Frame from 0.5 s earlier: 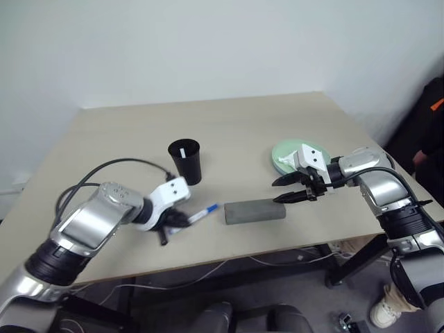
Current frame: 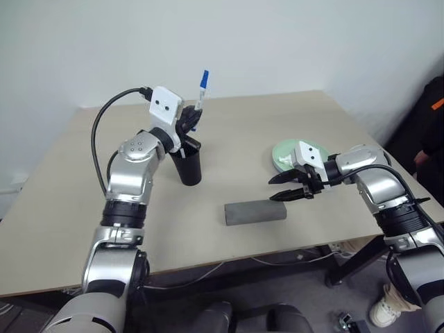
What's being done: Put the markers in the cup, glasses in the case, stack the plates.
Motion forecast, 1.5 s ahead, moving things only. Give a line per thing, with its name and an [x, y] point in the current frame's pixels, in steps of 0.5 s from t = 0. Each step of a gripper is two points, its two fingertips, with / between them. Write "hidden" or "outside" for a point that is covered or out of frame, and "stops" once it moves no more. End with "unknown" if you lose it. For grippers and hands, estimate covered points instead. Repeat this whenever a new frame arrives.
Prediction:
white marker with blue cap: [200, 101] [189, 105] hidden hidden
left gripper: [194, 106]/[202, 110] [185, 110]/[193, 112] [182, 125]/[202, 133] [179, 130]/[207, 141]

